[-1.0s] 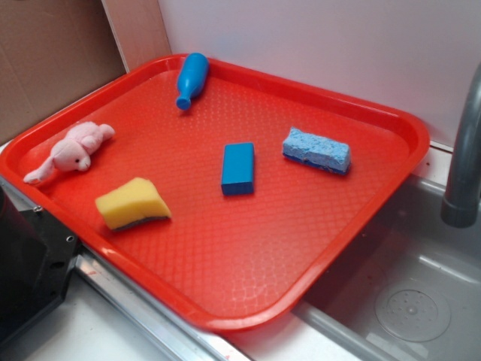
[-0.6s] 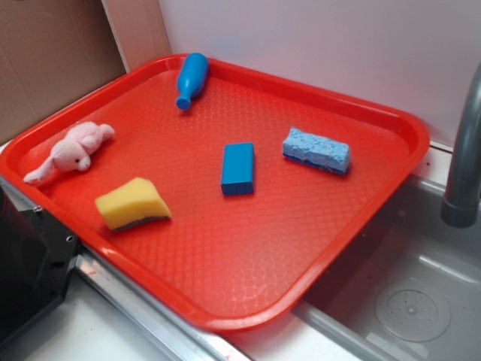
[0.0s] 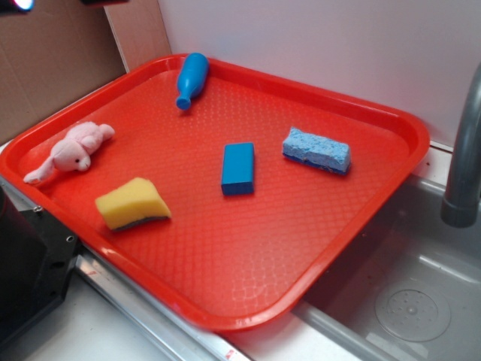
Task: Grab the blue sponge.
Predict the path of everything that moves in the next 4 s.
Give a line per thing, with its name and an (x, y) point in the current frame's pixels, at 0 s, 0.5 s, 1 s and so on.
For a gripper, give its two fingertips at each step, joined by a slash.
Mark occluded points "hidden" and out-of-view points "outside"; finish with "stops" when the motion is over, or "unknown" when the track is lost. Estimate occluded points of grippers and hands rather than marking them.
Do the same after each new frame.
blue sponge: (316, 151) (316, 151) (316, 151) (316, 151) (316, 151) (317, 141) (319, 125) (218, 60) (96, 8)
robot's right gripper: (20, 8)/outside (126, 58)/(202, 27) (228, 105)/(283, 70) (303, 150)/(342, 113) (309, 166)/(341, 131) (316, 160)/(335, 137) (300, 134)/(332, 119) (195, 47)/(241, 44) (87, 9)/(130, 9)

